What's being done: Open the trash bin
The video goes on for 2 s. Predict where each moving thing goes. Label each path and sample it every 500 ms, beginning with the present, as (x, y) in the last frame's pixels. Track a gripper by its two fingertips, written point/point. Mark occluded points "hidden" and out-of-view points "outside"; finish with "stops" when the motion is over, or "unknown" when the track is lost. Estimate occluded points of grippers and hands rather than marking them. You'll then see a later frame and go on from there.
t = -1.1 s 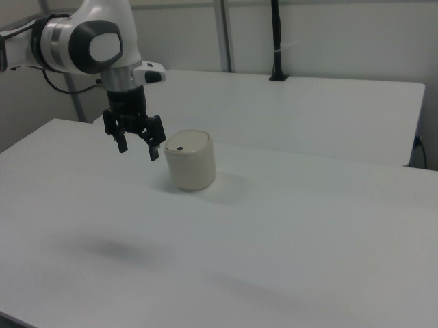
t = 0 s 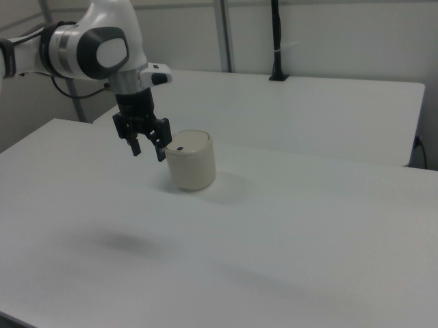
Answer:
cream trash bin lid: (188, 141) (188, 141) (189, 140) (190, 139) (192, 121)
gripper: (163, 159)/(140, 154) (172, 138)/(172, 138) (181, 144)/(181, 144) (184, 144)/(184, 144) (176, 144)/(166, 141)

